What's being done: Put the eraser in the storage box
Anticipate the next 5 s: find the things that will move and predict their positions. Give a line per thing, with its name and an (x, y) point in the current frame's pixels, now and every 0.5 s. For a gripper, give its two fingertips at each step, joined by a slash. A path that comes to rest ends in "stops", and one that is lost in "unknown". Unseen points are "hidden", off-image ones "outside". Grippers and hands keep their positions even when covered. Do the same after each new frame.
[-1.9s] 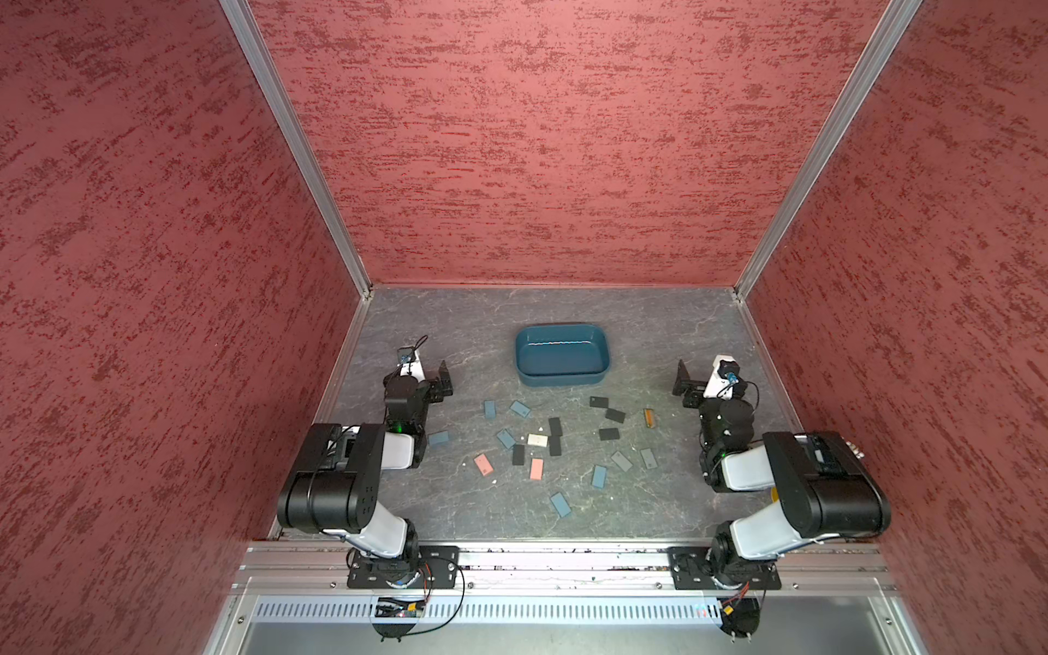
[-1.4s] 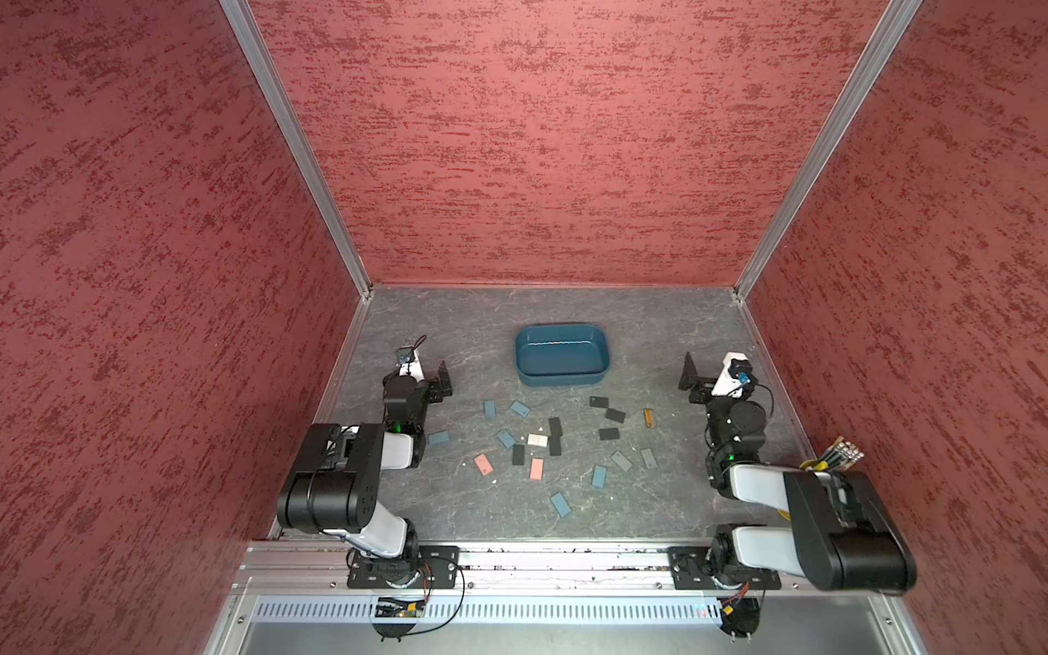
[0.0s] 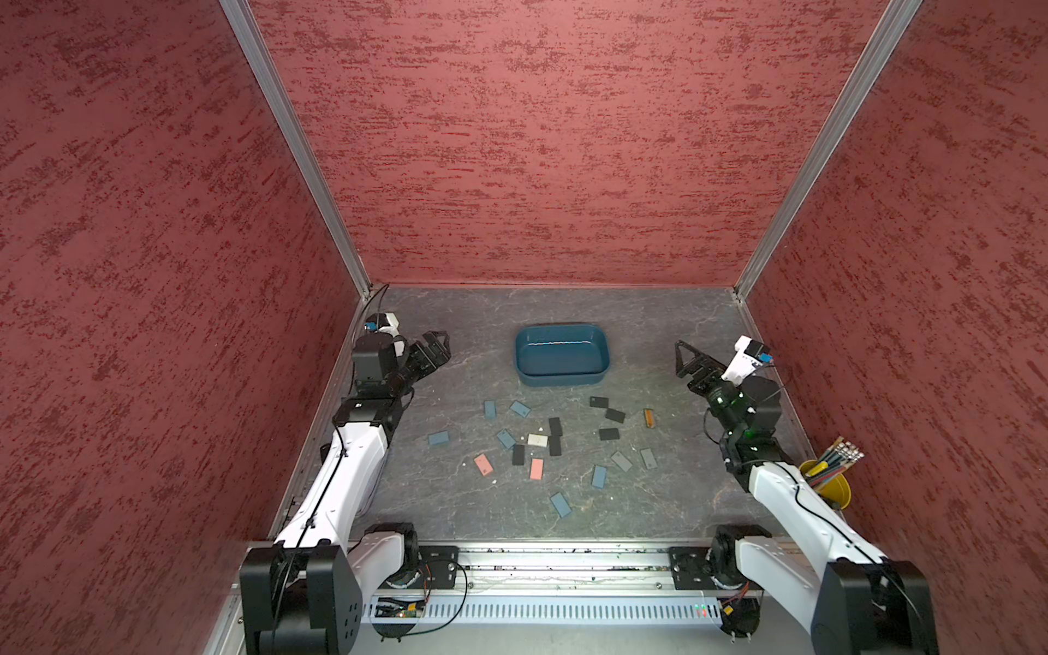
robot's left gripper: (417, 353)/(448, 335) (427, 380)/(460, 358) (426, 422)/(462, 398) (428, 437)/(467, 414) (432, 445)/(472, 424) (433, 451)/(473, 430) (437, 462)/(477, 442) (443, 467)/(484, 449) (449, 473)/(491, 456) (454, 482)/(495, 465) (457, 487)/(497, 469)
robot's right gripper: (680, 341)/(705, 355) (661, 384)/(689, 402) (645, 402)/(671, 412) (641, 412)/(662, 419) (641, 417)/(653, 420) (642, 415)/(648, 416) (643, 415)/(648, 416) (641, 408)/(647, 409) (623, 379)/(629, 380) (580, 355)/(586, 356) (570, 360)/(575, 360)

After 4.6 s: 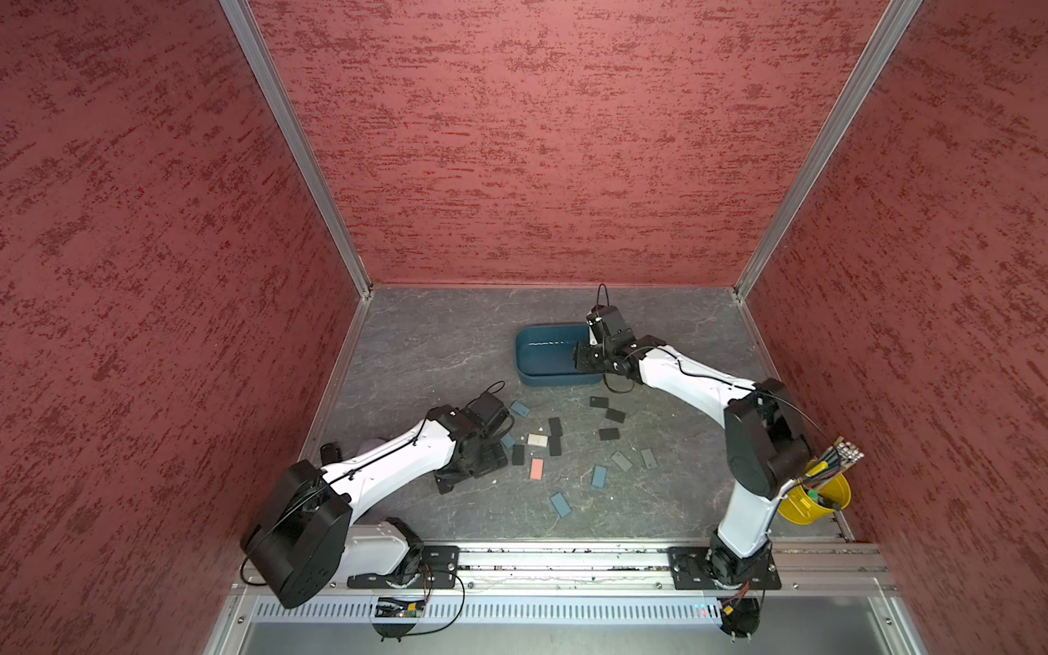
robot's left gripper: (455, 483)/(496, 465) (457, 487)/(497, 469) (459, 486)/(495, 468) (463, 485)/(494, 470) (470, 482)/(493, 470) (476, 477)/(490, 470) (478, 474)/(489, 470) (479, 473)/(488, 470) (477, 467)/(487, 465) (493, 438)/(502, 436) (528, 396)/(537, 396)
robot's right gripper: (576, 355)/(581, 355) (570, 359)/(575, 359) (564, 357)/(579, 358) (568, 345)/(596, 347) (581, 357)/(616, 359) (588, 365)/(623, 368) (595, 375)/(630, 377) (603, 392)/(639, 396) (614, 404)/(652, 412) (627, 424)/(665, 436) (627, 441)/(664, 453)

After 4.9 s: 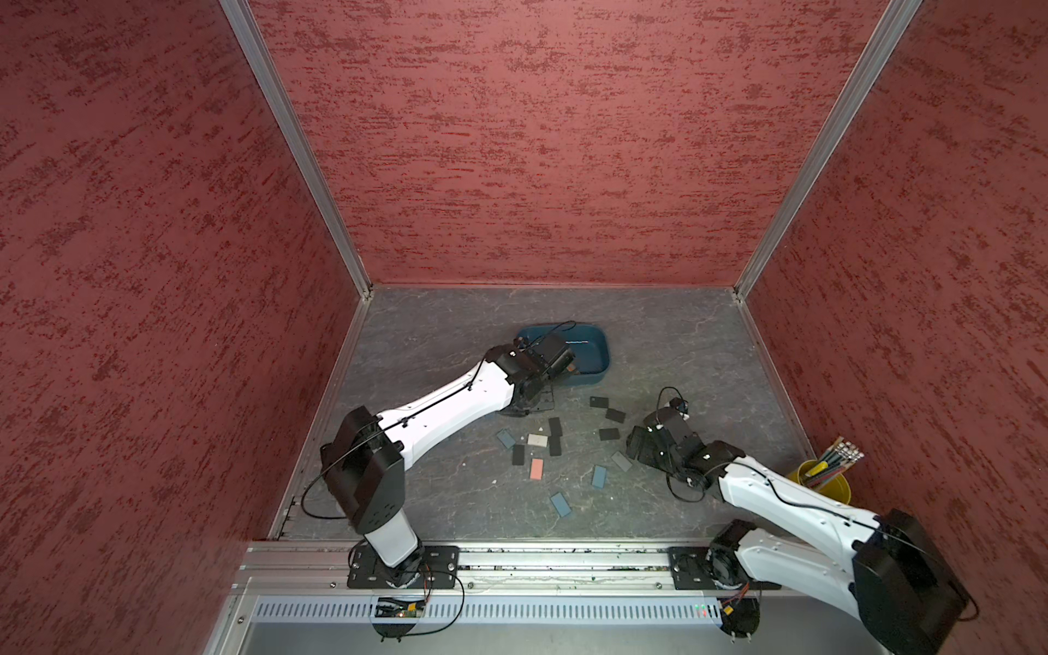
robot's left gripper: (523, 402)/(533, 401) (535, 380)/(544, 379) (541, 375)/(550, 374) (542, 370)/(551, 369) (541, 353)/(551, 352) (535, 359)/(550, 358) (528, 360)/(557, 360) (521, 356)/(560, 355) (499, 353)/(543, 351) (457, 409)/(503, 402) (442, 458)/(486, 445)
robot's right gripper: (628, 440)/(664, 452) (629, 448)/(661, 458) (630, 452)/(657, 460) (630, 457)/(655, 464) (632, 459)/(651, 465) (634, 463)/(649, 466) (636, 462)/(652, 466) (640, 461)/(649, 463) (641, 459)/(647, 460) (625, 420)/(631, 421) (592, 375)/(598, 376)

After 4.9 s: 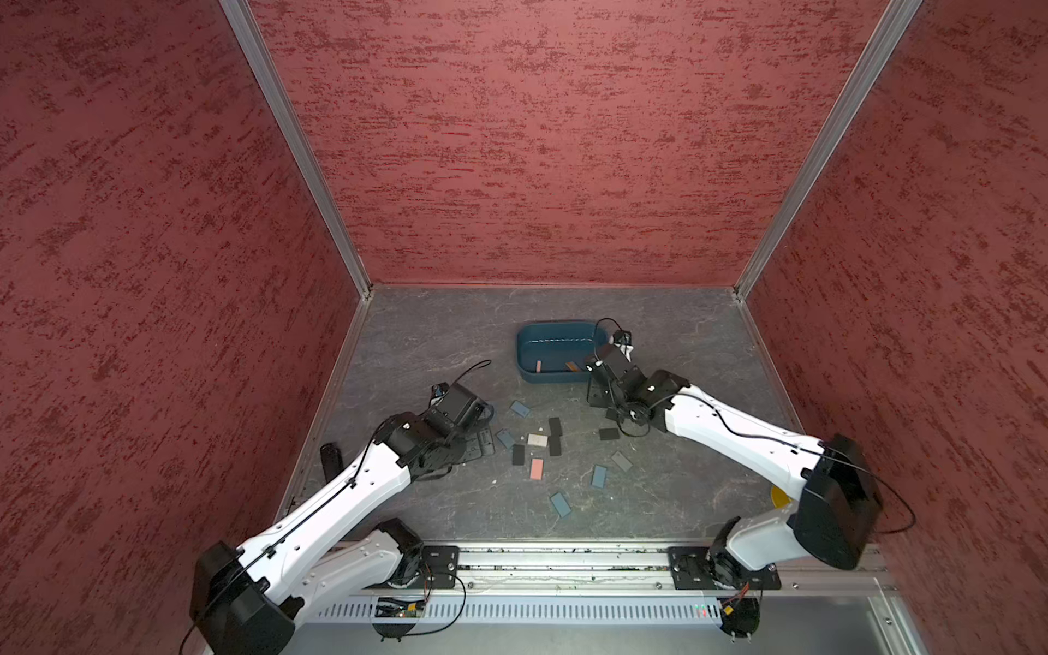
grey eraser: (596, 396) (572, 372) (570, 365) (570, 362) (578, 364) (578, 364) hidden hidden hidden hidden hidden
robot's left gripper: (442, 453)/(487, 441) (441, 469)/(484, 452) (426, 472)/(467, 449) (418, 468)/(458, 445) (418, 458)/(457, 437) (424, 454)/(461, 435) (427, 450)/(460, 434) (426, 446)/(454, 432) (432, 443)/(453, 433) (437, 443)/(457, 434) (446, 445)/(464, 436)
robot's right gripper: (597, 380)/(604, 381) (576, 356)/(582, 356) (574, 357)/(580, 357) (565, 356)/(581, 357) (559, 343)/(595, 344) (567, 339)/(605, 341) (568, 343)/(604, 345) (558, 355)/(594, 356) stops

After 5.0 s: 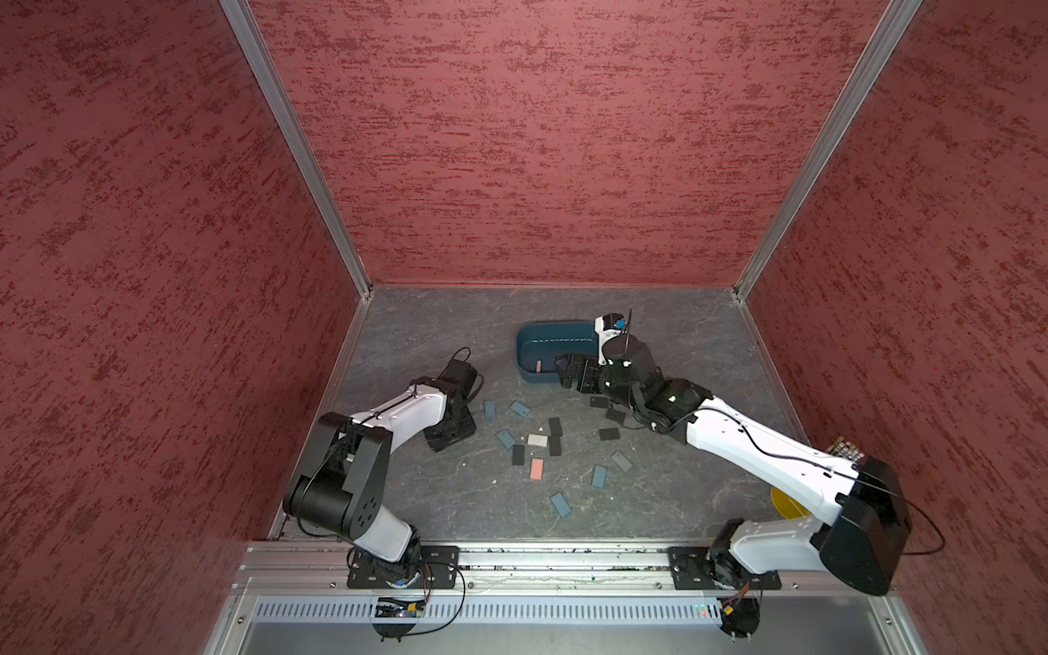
robot's left gripper: (445, 445)/(464, 436) (448, 442)/(467, 433) (456, 427)/(475, 419) (480, 396)/(501, 390) (515, 359)/(535, 355) (534, 356)/(553, 354) (534, 357)/(559, 354) (524, 341)/(565, 336) (506, 361)/(548, 354) (495, 362)/(535, 352) (489, 364)/(529, 353)
robot's right gripper: (555, 360)/(592, 361) (558, 361)/(595, 363) (575, 388)/(613, 390) (593, 416)/(630, 421) (598, 432)/(635, 439) (594, 444)/(631, 450) (596, 452)/(634, 458) (604, 460)/(643, 466) (608, 457)/(642, 461) (610, 458)/(635, 458) (602, 457)/(627, 454)

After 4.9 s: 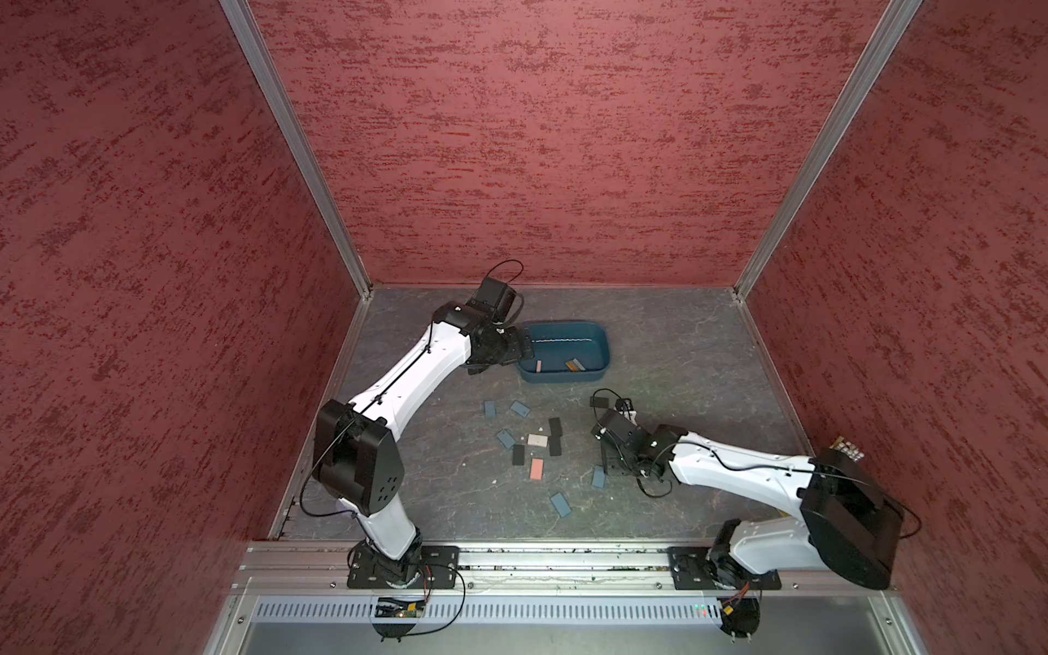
grey eraser: hidden hidden hidden hidden hidden hidden hidden (606, 458) (594, 431) (583, 389) (578, 367)
robot's left gripper: (489, 364)/(529, 353) (489, 364)/(528, 353) (489, 365)/(528, 354) (489, 365)/(528, 354) (488, 365)/(528, 354) (488, 365)/(528, 354) (488, 365)/(527, 354) (487, 367)/(527, 356) (473, 396)/(514, 385) (469, 431)/(511, 419) (477, 458)/(520, 448)
robot's right gripper: (604, 457)/(629, 454) (601, 462)/(624, 457) (605, 456)/(628, 453) (609, 460)/(630, 458) (609, 462)/(625, 460) (607, 460)/(616, 459) (609, 459)/(615, 458) (607, 449)/(613, 448) (594, 419)/(600, 418) (580, 373)/(586, 373) (581, 361)/(587, 361)

